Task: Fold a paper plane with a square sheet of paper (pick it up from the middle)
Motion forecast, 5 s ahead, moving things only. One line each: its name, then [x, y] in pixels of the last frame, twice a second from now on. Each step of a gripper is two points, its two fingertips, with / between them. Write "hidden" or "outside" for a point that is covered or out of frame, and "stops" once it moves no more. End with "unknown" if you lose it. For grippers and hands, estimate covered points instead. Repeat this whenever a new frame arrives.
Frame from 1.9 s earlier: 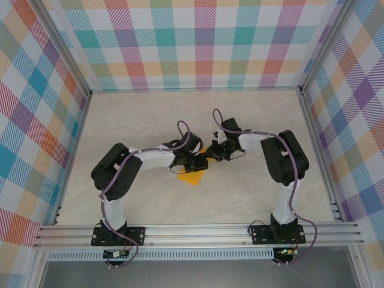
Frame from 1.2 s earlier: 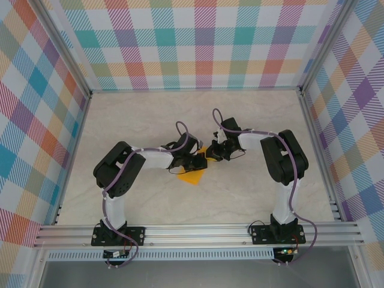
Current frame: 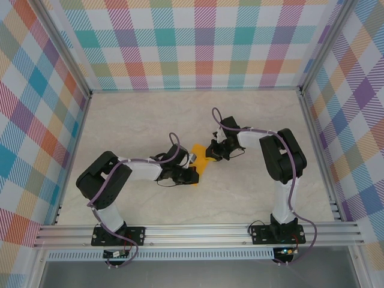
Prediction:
robot's left gripper: [199, 182]/[199, 182] [197, 185]/[197, 185] [182, 170]/[188, 169] [154, 172]/[163, 166] [153, 173]/[163, 166] [162, 174]/[173, 167] [171, 178]/[182, 171] [181, 180]/[191, 173] [186, 183]/[197, 177] [186, 184]/[198, 180] [187, 184]/[198, 180]
robot's right gripper: [206, 159]/[206, 159] [206, 158]/[206, 159] [199, 155]/[202, 156] [184, 166]/[187, 166] [192, 178]/[195, 177] [194, 157]/[203, 158] [192, 158]/[199, 159] [198, 154]/[205, 157] stops

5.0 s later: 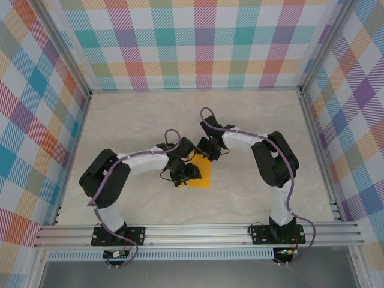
robot's left gripper: [187, 184]/[198, 180] [188, 185]/[199, 182] [192, 181]/[202, 178] [193, 178]/[201, 176] [195, 177]/[201, 175] [193, 178]/[200, 176] [186, 177]/[196, 175] [185, 182]/[195, 180] [187, 182]/[193, 181] [183, 174]/[189, 172] [160, 174]/[166, 170]
robot's right gripper: [199, 154]/[205, 158] [199, 154]/[205, 158] [199, 154]/[205, 158] [199, 154]/[205, 158] [199, 154]/[205, 158] [199, 154]/[205, 158] [199, 155]/[205, 158] [199, 155]/[205, 158] [199, 155]/[205, 158] [200, 153]/[209, 157] [189, 173]/[206, 169]

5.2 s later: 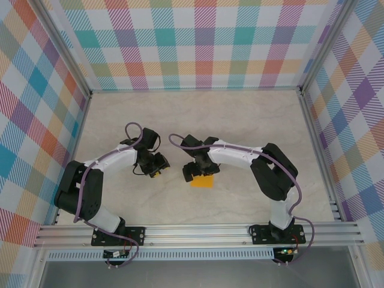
robot's left gripper: [160, 173]/[167, 168] [161, 172]/[167, 168] [161, 173]/[168, 168] [162, 172]/[169, 168] [162, 172]/[169, 168] [163, 173]/[169, 168] [163, 173]/[170, 168] [181, 167]/[189, 161] [190, 163]/[197, 157] [191, 164]/[196, 161] [192, 165]/[195, 162]
robot's right gripper: [190, 178]/[208, 172] [193, 182]/[210, 175] [194, 181]/[210, 175] [195, 178]/[210, 175] [194, 182]/[211, 175] [197, 181]/[211, 176] [198, 178]/[210, 176] [197, 176]/[208, 176] [193, 175]/[204, 175] [193, 174]/[205, 173] [203, 162]/[208, 163]

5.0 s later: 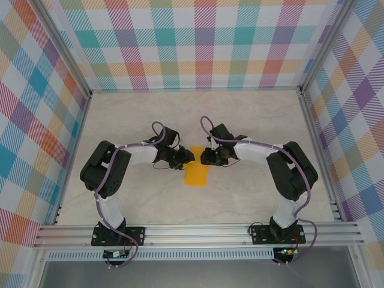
robot's left gripper: [192, 165]/[195, 162] [189, 170]/[194, 166] [193, 173]/[198, 169] [197, 169]/[202, 166] [197, 170]/[202, 165] [197, 169]/[202, 165] [198, 168]/[202, 165] [200, 168]/[204, 164] [200, 167]/[204, 164] [201, 168]/[205, 165] [200, 171]/[203, 168]
robot's right gripper: [203, 162]/[208, 163] [202, 161]/[208, 162] [203, 161]/[208, 162] [203, 160]/[208, 161] [206, 162]/[214, 164] [204, 169]/[209, 171] stops

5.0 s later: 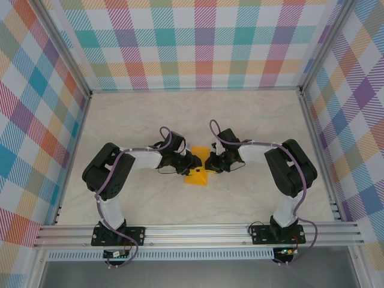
robot's right gripper: [205, 170]/[207, 170] [205, 169]/[207, 170] [205, 169]/[207, 170] [205, 169]/[207, 170] [207, 165]/[210, 165] [205, 168]/[206, 169] [206, 169]/[207, 169] [206, 169]/[207, 170] [205, 169]/[207, 169] [200, 167]/[202, 167] [200, 180]/[201, 180]

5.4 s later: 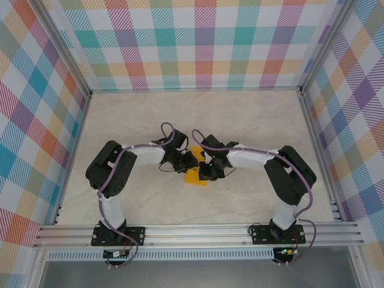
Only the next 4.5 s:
robot's right gripper: [201, 180]/[203, 180] [203, 181]/[205, 181] [201, 180]/[202, 180] [202, 181]/[203, 182] [203, 183]/[204, 183] [203, 184]/[205, 184] [209, 189]/[210, 189] [200, 176]/[200, 176] [201, 178]/[202, 178] [202, 179]/[203, 179]

